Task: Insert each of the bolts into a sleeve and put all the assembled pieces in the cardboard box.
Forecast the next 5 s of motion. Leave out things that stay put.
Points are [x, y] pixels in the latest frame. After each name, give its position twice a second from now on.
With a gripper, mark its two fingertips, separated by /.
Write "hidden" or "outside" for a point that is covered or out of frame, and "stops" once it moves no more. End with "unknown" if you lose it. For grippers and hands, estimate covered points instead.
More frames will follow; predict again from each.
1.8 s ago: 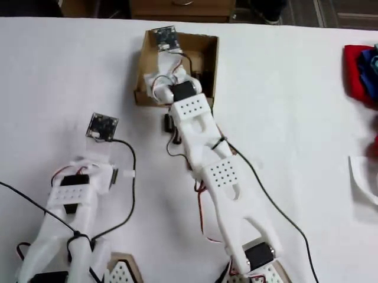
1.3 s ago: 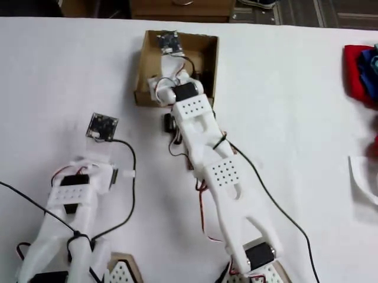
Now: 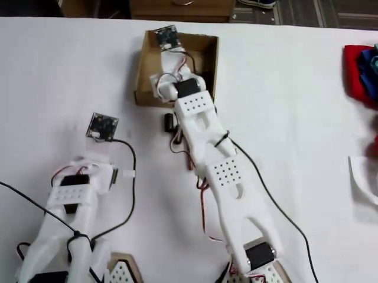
black sleeve: hidden [165, 83] [165, 83] hidden hidden hidden [187, 80] hidden hidden hidden hidden
copper bolt: hidden [165, 84] [165, 84] hidden hidden hidden [187, 82] [187, 82] hidden hidden hidden
right gripper: [167, 85]/[180, 81] [174, 84]/[186, 81] [180, 83]/[192, 80] [167, 86]/[178, 83] [171, 86]/[182, 83] [186, 84]/[197, 81] [193, 76]/[205, 73] [194, 85]/[208, 82] [172, 119]/[189, 113] [167, 128]/[182, 122] [168, 130]/[180, 125]

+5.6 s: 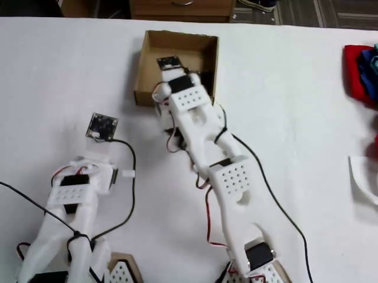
black sleeve: [170, 125] [243, 113] hidden hidden hidden hidden hidden hidden hidden hidden hidden
black sleeve: [183, 139] [189, 141] [189, 141] hidden hidden hidden [169, 134] hidden hidden hidden hidden
copper bolt: [193, 150] [202, 151] [202, 151] [202, 151] [202, 151] [202, 151] [202, 151] [202, 151] [202, 151] [202, 151] [201, 145]
left gripper: [100, 177]/[94, 177] [114, 164]/[106, 162] [171, 153]/[157, 147] [192, 149]/[177, 142] [202, 146]/[187, 139] [190, 135]/[173, 129] [172, 123]/[152, 118] [198, 133]/[179, 125] [209, 142]/[192, 135] [211, 149]/[198, 144] [205, 142]/[198, 139]
right gripper: [168, 131]/[178, 127] [239, 116]/[249, 116] [266, 145]/[276, 145] [270, 155]/[280, 156] [272, 159]/[282, 161] [272, 160]/[282, 162] stops

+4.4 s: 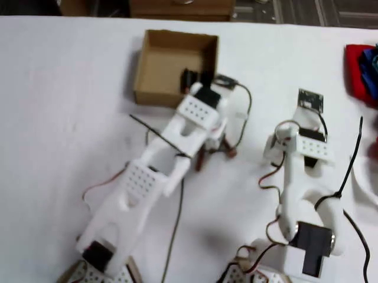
black sleeve: hidden hidden hidden hidden [254, 143] [238, 144] [229, 141] hidden hidden hidden hidden
copper bolt: [202, 151] [202, 151] [198, 123] [195, 105] [193, 100] hidden [197, 88] [211, 86] [228, 84] [231, 95] [231, 111]
left gripper: [212, 149]/[198, 143] [206, 147]/[199, 144] [202, 120]/[195, 117] [199, 101]/[191, 99] [197, 95]/[189, 93] [187, 95]/[178, 94] [199, 93]/[190, 89] [216, 90]/[207, 86] [233, 87]/[224, 83] [242, 100]/[227, 94] [248, 117]/[227, 108]
right gripper: [276, 160]/[286, 163] [276, 160]/[286, 163] [271, 157]/[281, 159] [263, 153]/[274, 153] [250, 146]/[262, 147] [232, 147]/[244, 146] [224, 144]/[235, 142] [223, 136]/[235, 134] [224, 128]/[236, 126] stops

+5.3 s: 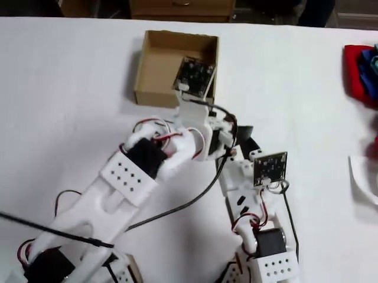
black sleeve: hidden hidden [239, 119] [213, 68] [191, 59] [180, 68] [176, 71] hidden hidden [174, 81] hidden
copper bolt: [230, 120] [235, 118] [239, 116] [213, 67] [191, 60] [180, 69] [176, 72] [175, 77] hidden [175, 83] hidden
left gripper: [252, 127]/[227, 117] [191, 150]/[166, 142] [131, 172]/[105, 168] [131, 174]/[104, 172] stops
right gripper: [224, 126]/[236, 124] [229, 124]/[241, 123] [233, 123]/[245, 121] [208, 71]/[219, 70] [186, 61]/[196, 60] [175, 70]/[186, 69] [172, 73]/[182, 72] [170, 78]/[180, 77] [170, 80]/[181, 79] [171, 75]/[185, 74] [170, 86]/[184, 84]

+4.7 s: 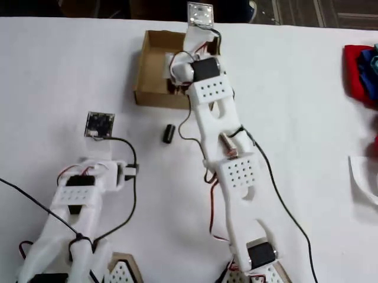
black sleeve: [169, 134] [169, 134] [169, 134] [170, 131] [177, 115] hidden hidden hidden hidden hidden hidden
left gripper: [131, 175]/[104, 175] [131, 175]/[104, 175] [131, 175]/[104, 175] [131, 175]/[104, 175] [131, 175]/[104, 175] [144, 153]/[107, 156] [198, 160]/[175, 140] [212, 153]/[203, 129] [215, 151]/[209, 130] [218, 150]/[212, 133] [221, 150]/[216, 136]
right gripper: [172, 72]/[187, 70] [169, 95]/[182, 93] [165, 118]/[178, 115] [164, 133]/[176, 130] [172, 117]/[182, 115] [227, 71]/[238, 70] [287, 161]/[297, 165] [317, 196]/[324, 203] [324, 204]/[330, 211] [326, 209]/[332, 216] [328, 214]/[334, 221]

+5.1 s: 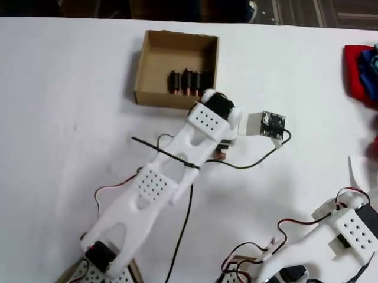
copper bolt: [218, 141] [208, 143] [203, 143] [199, 143] [193, 145] [178, 152] [164, 158] [152, 163] [153, 161] [153, 159] [156, 154]
left gripper: [222, 150]/[216, 137] [212, 149]/[205, 136] [207, 143]/[197, 133] [203, 143]/[192, 134] [197, 148]/[186, 139] [183, 146]/[172, 136] [169, 144]/[157, 133] [158, 143]/[145, 132] [160, 149]/[143, 138] [162, 154]/[141, 143] [166, 152]/[144, 142]
right gripper: [328, 215]/[335, 222] [328, 215]/[335, 222] [328, 215]/[335, 222] [328, 215]/[335, 222] [328, 215]/[335, 222] [328, 215]/[335, 222] [328, 215]/[335, 222] [328, 214]/[335, 222] [326, 211]/[333, 219] [324, 209]/[331, 216] [324, 208]/[330, 215]

